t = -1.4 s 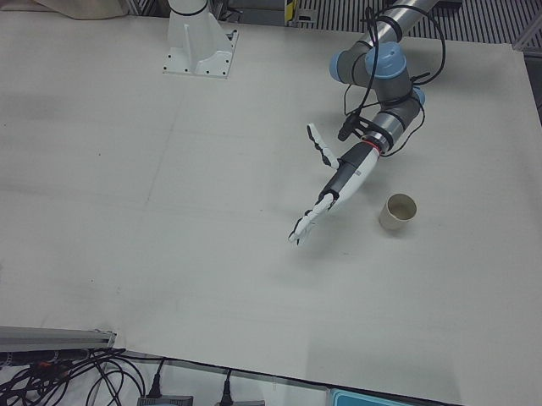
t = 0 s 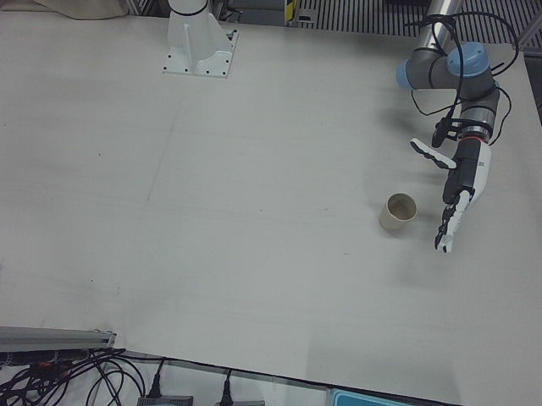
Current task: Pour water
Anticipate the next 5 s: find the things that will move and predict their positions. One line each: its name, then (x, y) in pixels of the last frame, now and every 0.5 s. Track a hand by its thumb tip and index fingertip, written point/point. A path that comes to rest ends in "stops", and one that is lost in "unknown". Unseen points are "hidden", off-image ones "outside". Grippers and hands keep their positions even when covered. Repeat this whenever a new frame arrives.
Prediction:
beige cup: (398, 211) (398, 211) (398, 211) (398, 211) (398, 211) (398, 211) (397, 212) (392, 212) (388, 212) (386, 212) (380, 211)
right robot hand: (412, 140)/(438, 248) (413, 156)/(440, 249) (414, 171)/(443, 250) (411, 177)/(438, 248) (404, 178)/(428, 244) (393, 182)/(413, 243) (382, 186)/(398, 241) (376, 189)/(384, 237) (371, 194)/(375, 231) (369, 199)/(375, 224) (363, 200)/(370, 219)

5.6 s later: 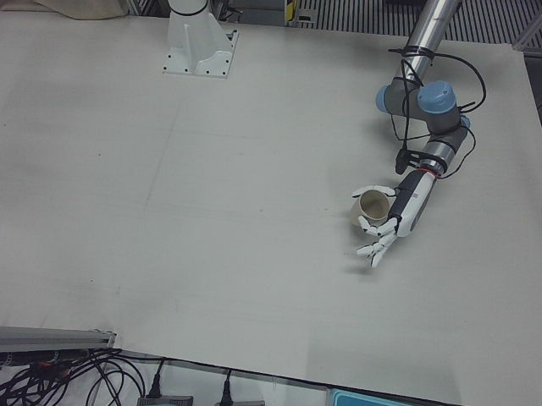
beige cup: (370, 208) (369, 207) (375, 204) (381, 200) (388, 196) (395, 193) (365, 186) (304, 177) (252, 166) (202, 155) (151, 144)
right robot hand: (352, 195)/(360, 217) (352, 196)/(360, 216) (357, 192)/(367, 212) (364, 188)/(375, 207) (371, 184)/(382, 203) (377, 180)/(390, 200) (349, 171)/(356, 193) (293, 159)/(289, 184) (245, 148)/(236, 174) (197, 137)/(184, 164) (149, 126)/(132, 153)

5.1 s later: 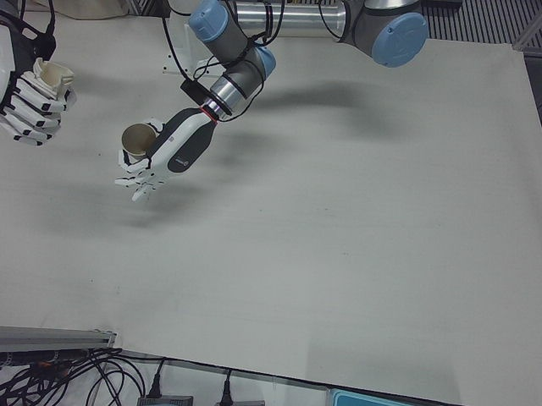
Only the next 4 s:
beige cup: (141, 142) (130, 136) (118, 130) (169, 150) (229, 174) (319, 182) (386, 184) (401, 179) (414, 174)
cream-white cup: (53, 85) (60, 95) (68, 104) hidden hidden hidden hidden hidden hidden
right robot hand: (140, 124)/(122, 151) (128, 117)/(109, 145) (116, 109)/(97, 139) (160, 132)/(149, 160) (214, 159)/(211, 184) (301, 166)/(306, 192) (367, 169)/(377, 194) (383, 165)/(393, 187) (395, 161)/(406, 181)
left robot hand: (56, 71)/(72, 95) (63, 81)/(78, 105) (71, 90)/(85, 115) outside outside outside outside outside outside

